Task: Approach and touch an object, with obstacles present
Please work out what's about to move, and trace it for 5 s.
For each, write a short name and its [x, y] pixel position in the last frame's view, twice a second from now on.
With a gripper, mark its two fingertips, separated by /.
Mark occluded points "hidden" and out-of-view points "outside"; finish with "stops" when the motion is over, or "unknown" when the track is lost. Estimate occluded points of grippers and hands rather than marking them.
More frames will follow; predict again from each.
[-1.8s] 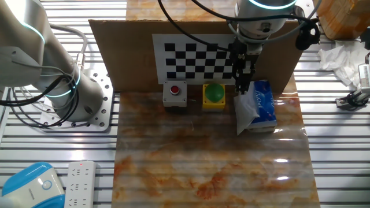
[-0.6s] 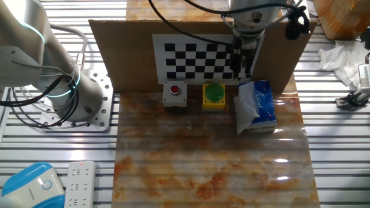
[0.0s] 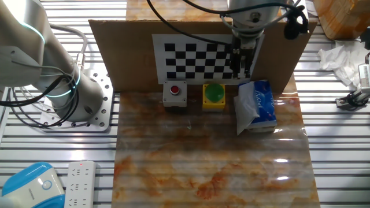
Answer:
gripper: [236, 78]/[236, 78] [236, 74]/[236, 74] [236, 68]/[236, 68] [238, 59]/[238, 59] [238, 58]/[238, 58] [241, 56]/[241, 56] [257, 39]/[257, 39] [265, 24]/[265, 24] [271, 10]/[271, 10] [275, 0]/[275, 0] outside

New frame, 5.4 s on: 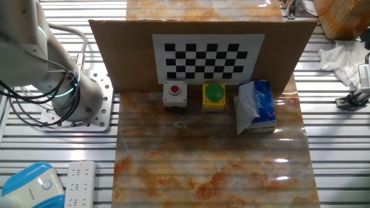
gripper: outside outside outside outside outside outside outside outside outside [275, 8]/[275, 8] [273, 17]/[273, 17]

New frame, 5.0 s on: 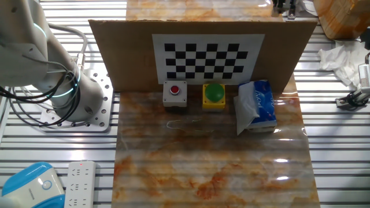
gripper: [273, 17]/[273, 17] [269, 25]/[269, 25] [268, 29]/[268, 29] stops

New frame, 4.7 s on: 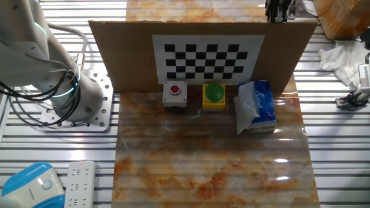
gripper: [268, 28]/[268, 28] [268, 29]/[268, 29] [268, 29]/[268, 29] [268, 29]/[268, 29] [268, 29]/[268, 29] [265, 22]/[265, 22] [259, 13]/[259, 13] [251, 13]/[251, 13] [244, 15]/[244, 15] [238, 19]/[238, 19] [237, 19]/[237, 19]

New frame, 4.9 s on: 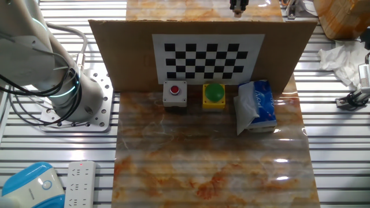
gripper: [237, 19]/[237, 19] [237, 19]/[237, 19] [237, 20]/[237, 20] [237, 19]/[237, 19] [236, 19]/[236, 19] [236, 19]/[236, 19] [236, 19]/[236, 19] [235, 26]/[235, 26] [235, 33]/[235, 33] [233, 40]/[233, 40] [231, 44]/[231, 44]

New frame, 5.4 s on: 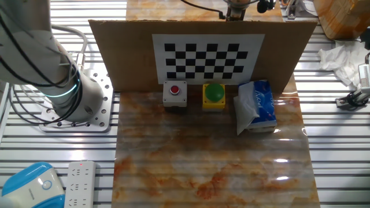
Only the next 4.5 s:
gripper: [230, 46]/[230, 46] [229, 46]/[229, 46] [229, 46]/[229, 46] [229, 46]/[229, 46] [229, 47]/[229, 47] [229, 46]/[229, 46] [226, 44]/[226, 44] [220, 42]/[220, 42] [215, 42]/[215, 42] [213, 42]/[213, 42]

